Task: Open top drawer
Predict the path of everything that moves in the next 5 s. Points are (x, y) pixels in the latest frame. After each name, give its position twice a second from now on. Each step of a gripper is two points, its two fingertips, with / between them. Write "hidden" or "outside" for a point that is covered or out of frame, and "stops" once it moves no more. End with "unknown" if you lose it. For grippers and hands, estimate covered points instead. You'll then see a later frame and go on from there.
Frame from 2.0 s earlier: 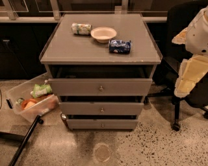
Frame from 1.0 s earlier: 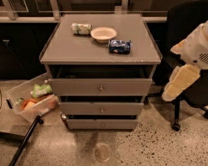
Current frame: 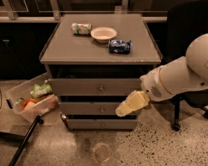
robot gripper: (140, 78)/(119, 113) (141, 79)/(119, 113) (131, 79)/(112, 108) (116, 81)/(102, 100) (103, 84)/(99, 93) (95, 84)/(99, 89) (95, 82)/(98, 87) (94, 79)/(97, 83) (93, 74)/(96, 78) (91, 71)/(93, 76) (83, 71)/(85, 76)

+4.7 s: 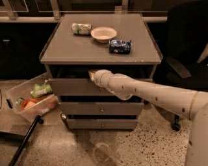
gray top drawer: (101, 80) (101, 80) (101, 80) (101, 80) (101, 81) (101, 81) (100, 82) (100, 83) (100, 84) stops
robot gripper: (89, 71)/(91, 75) (80, 72)/(82, 76) (82, 73)/(84, 77) (87, 74)/(89, 77) (87, 74)/(89, 77) (88, 75)/(89, 78) (89, 76)/(90, 80) (90, 77)/(91, 81) (90, 78)/(91, 82) stops

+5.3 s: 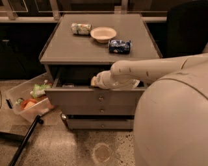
gray top drawer: (100, 86) (100, 87) (100, 88) (100, 90) (99, 92) (99, 95) (99, 99) stops
robot gripper: (93, 79)/(92, 84) (94, 80)/(92, 86) (94, 82)/(92, 88) (93, 84)/(90, 88) (91, 84)/(89, 87) (87, 80)/(85, 82) (89, 84)/(87, 86) (91, 83)/(88, 85) (95, 81)/(92, 83) (97, 78)/(95, 80) (99, 75)/(97, 77)

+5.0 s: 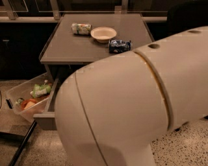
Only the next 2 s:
robot gripper: (99, 75)/(97, 77) (102, 70)/(100, 72) (105, 65)/(103, 67) (105, 65)/(103, 67) (106, 65)/(105, 67)

